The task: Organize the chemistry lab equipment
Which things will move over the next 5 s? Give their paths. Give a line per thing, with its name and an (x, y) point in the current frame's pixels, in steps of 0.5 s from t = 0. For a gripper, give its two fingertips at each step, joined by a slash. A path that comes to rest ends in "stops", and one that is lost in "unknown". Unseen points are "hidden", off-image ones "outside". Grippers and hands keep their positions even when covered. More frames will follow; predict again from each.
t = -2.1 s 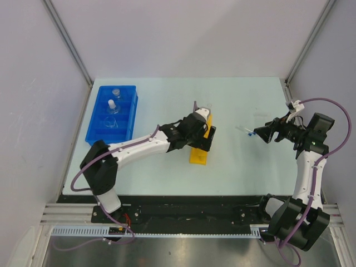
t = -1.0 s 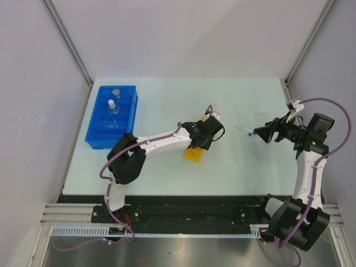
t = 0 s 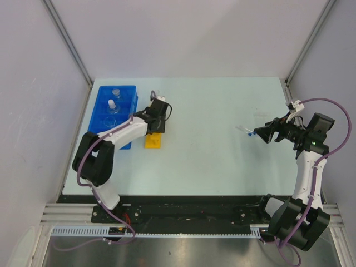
yellow test tube rack: (154, 125) (147, 122) stops
robot's left gripper: (152, 128)/(160, 129) (142, 125)/(151, 125) (137, 124)/(154, 125) (128, 118)/(147, 118) (133, 132)/(150, 135) (133, 137)/(150, 141) stops
robot's right gripper: (255, 129)/(266, 124) (255, 129)/(266, 124) (256, 129)/(267, 124) (258, 131)/(272, 124) (260, 130)/(276, 122) (234, 138)/(246, 127) (233, 139)/(246, 129) (246, 125)/(250, 122) (244, 127)/(246, 126) (246, 130)/(248, 129) (246, 129)/(249, 127)

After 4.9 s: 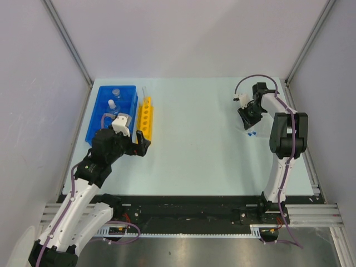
blue-capped test tube: (248, 130) (247, 130) (247, 131) (244, 124) (230, 126) (214, 152) (214, 153) (214, 152) (207, 138) (204, 120) (207, 115)
robot's left gripper: (131, 137)/(149, 141) (131, 137)/(149, 141) (131, 137)/(149, 141) (145, 139)/(160, 145) (177, 150)/(184, 150) (200, 148)/(207, 144) (209, 150)/(213, 148) (211, 150)/(212, 150) (202, 138)/(202, 137) (196, 115)/(196, 114) (205, 115)/(204, 114)
robot's right gripper: (246, 129)/(249, 127) (246, 130)/(249, 129) (246, 131)/(248, 130) (245, 127)/(247, 126) (225, 129)/(226, 127) (212, 154)/(212, 153) (212, 155)/(212, 154) (212, 155)/(212, 153) (216, 141)/(220, 128) (209, 111)/(214, 110) (208, 111)/(212, 113)

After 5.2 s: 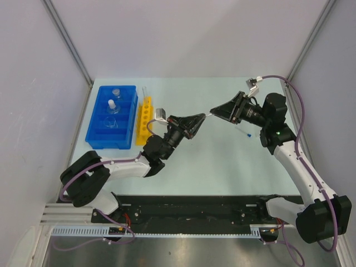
blue-capped test tube: (208, 115) (209, 114) (212, 113) (220, 109) (239, 110) (260, 114) hidden hidden hidden hidden hidden
robot's left gripper: (204, 115)/(204, 114) (204, 114)/(203, 114) (207, 113)/(206, 112) (211, 117)/(209, 111) (178, 117)/(188, 114) (143, 128)/(161, 134) (139, 131)/(157, 138) stops
robot's right gripper: (211, 110)/(213, 112) (214, 108)/(215, 109) (214, 107)/(216, 109) (223, 105)/(223, 105) (242, 107)/(244, 107) (260, 113)/(262, 113) (267, 115)/(270, 116) (267, 113)/(269, 114) (267, 115)/(269, 115) (265, 117)/(268, 118) (262, 117)/(269, 117)

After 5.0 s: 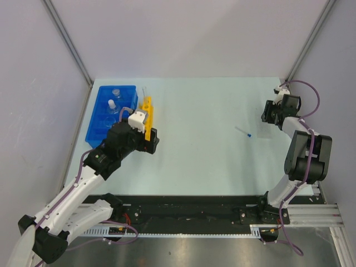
blue-capped test tube: (243, 131) (243, 131) (243, 131) (243, 131) (243, 131) (242, 132) (240, 134) (234, 137) (225, 146) (220, 158) (220, 160)
robot's left gripper: (139, 132)/(158, 139) (139, 132)/(158, 139) (142, 132)/(160, 139) (158, 140)/(172, 146) (164, 153)/(175, 157) (167, 152)/(178, 157) (174, 156)/(181, 158) (188, 160)/(192, 157) (208, 155)/(211, 149) (212, 157)/(215, 154) (214, 158)/(217, 157)
robot's right gripper: (262, 117)/(269, 117) (260, 115)/(266, 115) (264, 108)/(276, 109) (232, 134)/(240, 125) (235, 132)/(242, 127) (242, 135)/(246, 132) (245, 136)/(246, 135) (241, 139)/(241, 139) (225, 153)/(225, 153) (223, 159)/(223, 158) (223, 161)/(223, 160)

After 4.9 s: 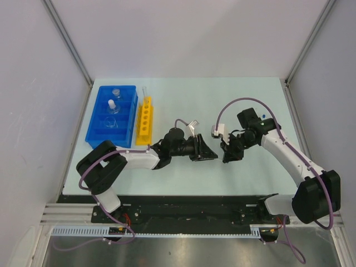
blue-capped test tube: (220, 160) (220, 160) (217, 148) (216, 134) (215, 131) (218, 129) (225, 124) hidden hidden hidden hidden
robot's left gripper: (214, 157)/(218, 156) (216, 157)/(216, 157) (213, 147)/(213, 146) (212, 132)/(212, 131) (213, 130)/(213, 129) (214, 129)/(214, 128) (194, 126)/(202, 123) (150, 124)/(167, 126) (138, 139)/(156, 144) stops
robot's right gripper: (223, 160)/(223, 160) (223, 161)/(223, 160) (224, 156)/(228, 143) (221, 130)/(225, 127) (219, 128)/(220, 129) (221, 126)/(221, 126) (239, 122)/(240, 122) (264, 125)/(266, 124) (271, 124)/(274, 124) (268, 126)/(270, 125) (268, 124)/(270, 124)

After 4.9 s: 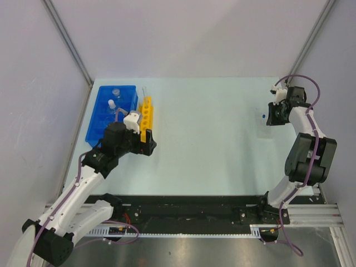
blue-capped test tube: hidden hidden hidden (265, 127) (265, 127) (265, 127) hidden (261, 127) (261, 127) (255, 127) (242, 127)
clear plastic tube rack: (263, 124) (264, 125) (262, 126) (262, 126) (262, 126) (262, 126) (262, 126) (262, 126) (262, 125) (256, 125) (244, 124)
robot's right gripper: (268, 124)/(270, 124) (268, 125)/(270, 125) (262, 127)/(267, 126) (261, 116)/(268, 116) (263, 123)/(270, 123) (261, 126)/(267, 126) (258, 125)/(264, 125) (260, 122)/(276, 122) (257, 130)/(274, 131) (254, 131)/(270, 131) (240, 131)/(254, 129)

